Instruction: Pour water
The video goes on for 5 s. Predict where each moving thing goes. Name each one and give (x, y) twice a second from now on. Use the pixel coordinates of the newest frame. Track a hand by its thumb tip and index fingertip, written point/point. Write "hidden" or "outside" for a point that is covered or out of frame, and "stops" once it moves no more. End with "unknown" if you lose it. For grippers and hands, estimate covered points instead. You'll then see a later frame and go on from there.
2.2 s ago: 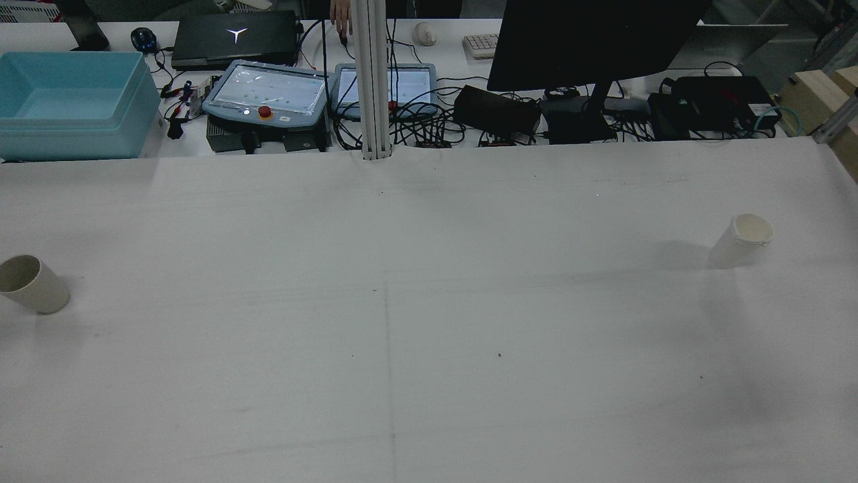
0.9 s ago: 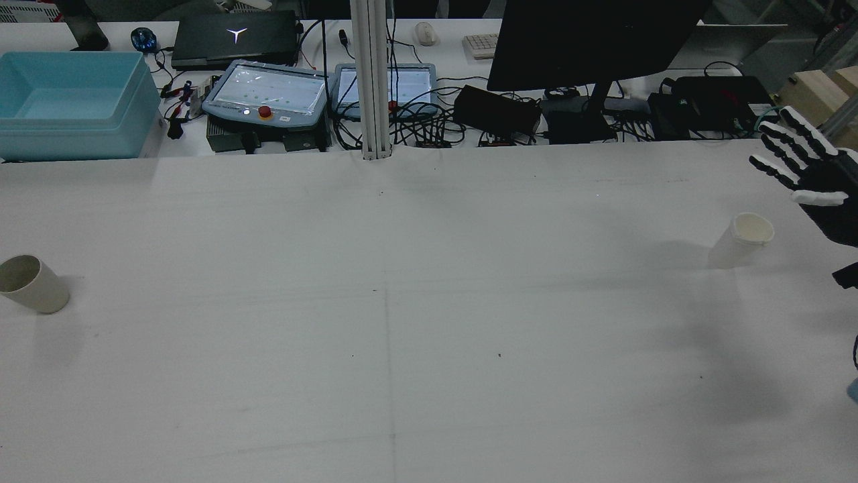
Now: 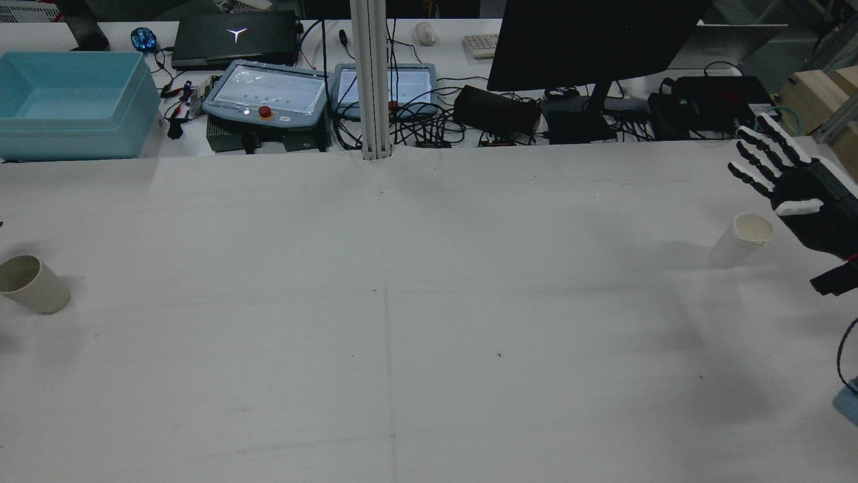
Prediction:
beige cup: (34, 284) (34, 284) (34, 284) (34, 284) (34, 284) (34, 284) (33, 282) (31, 284) (31, 281) (27, 270) (23, 258)
left robot hand: outside (0, 313)/(15, 217) (0, 316)/(12, 217) (0, 321)/(21, 222) (11, 327)/(37, 226) (25, 331)/(49, 229) (37, 331)/(59, 236) (29, 324)/(55, 269) (38, 319)/(55, 267) (48, 301)/(54, 258) (50, 281)/(54, 249)
right robot hand: (778, 211)/(729, 165) (788, 212)/(735, 163) (789, 210)/(737, 162) (790, 209)/(737, 161) (792, 210)/(739, 162) (794, 211)/(741, 164) (798, 212)/(744, 166) (800, 212)/(747, 167) (813, 199)/(764, 157) (837, 211)/(802, 169) (857, 250)/(834, 201)

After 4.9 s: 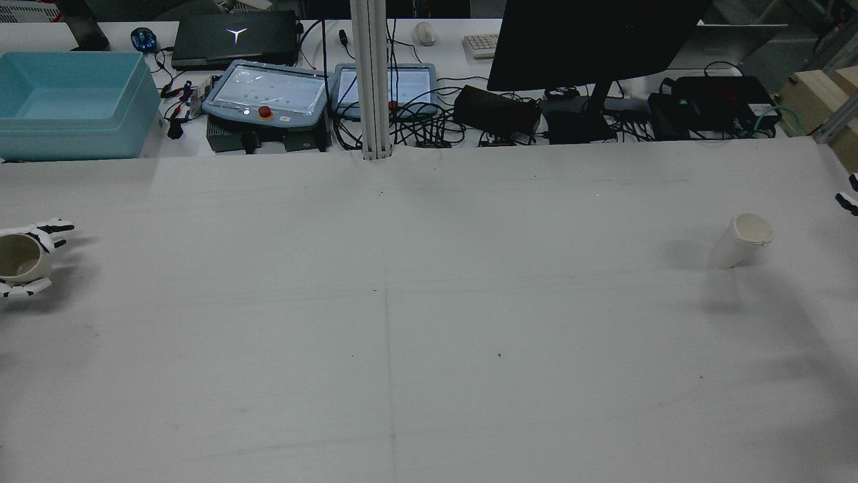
beige cup: (23, 259) (22, 258) (20, 258) (19, 258) (18, 259) (17, 260) (17, 259) (37, 249) (90, 231) (242, 248) (355, 242)
white paper cup: (741, 240) (741, 240) (741, 240) (741, 240) (731, 233) (715, 226) (723, 222) (759, 186) (789, 127) (721, 52) (608, 55)
left robot hand: (50, 282)/(54, 250) (49, 280)/(52, 249) (46, 280)/(50, 250) (46, 280)/(50, 250) (44, 281)/(49, 251) (42, 282)/(46, 252) (42, 281)/(46, 251) (65, 271)/(69, 241) (120, 256)/(128, 225) (263, 277)/(273, 244) (371, 276)/(385, 242)
right robot hand: (857, 241)/(837, 196) (833, 263)/(816, 214) (796, 267)/(791, 221) (767, 261)/(768, 217) (732, 247)/(731, 199) (711, 237)/(706, 193) (715, 225)/(722, 190) (745, 186)/(753, 151) (771, 126)/(776, 86) (695, 58)/(699, 30) (580, 66)/(579, 36)

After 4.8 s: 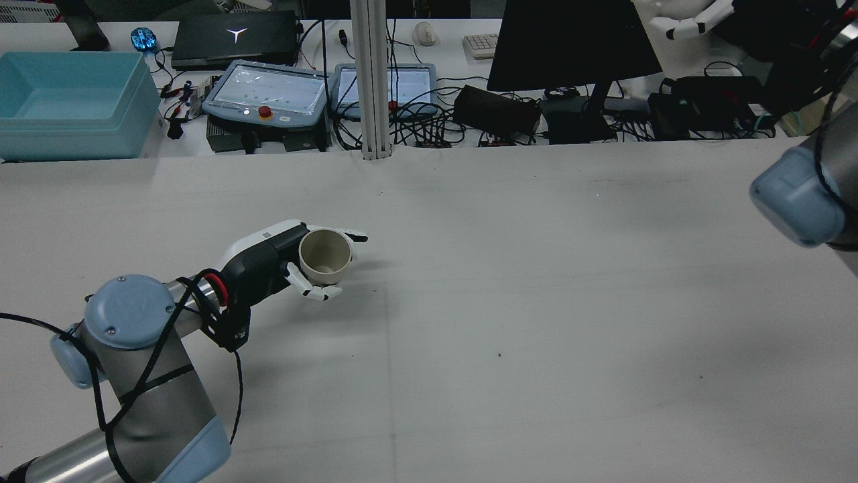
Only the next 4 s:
beige cup: (324, 256) (389, 227) (417, 210) (372, 217) (243, 236) (114, 254) (44, 278) (26, 292) (21, 305)
white paper cup: (684, 11) (525, 105) (459, 171) (541, 136) (703, 114) (831, 121) (819, 192) (760, 220) (695, 207)
left robot hand: (341, 288)/(353, 255) (403, 262)/(419, 227) (430, 248)/(445, 213) (387, 249)/(403, 218) (264, 264)/(277, 232) (142, 279)/(152, 247) (74, 304)/(82, 270) (54, 316)/(62, 285) (41, 328)/(51, 296)
right robot hand: (653, 21)/(657, 0) (501, 117)/(493, 79) (432, 185)/(418, 157) (515, 145)/(512, 95) (685, 112)/(687, 69) (821, 113)/(827, 74) (805, 188)/(821, 160) (766, 223)/(778, 202) (775, 225)/(777, 190)

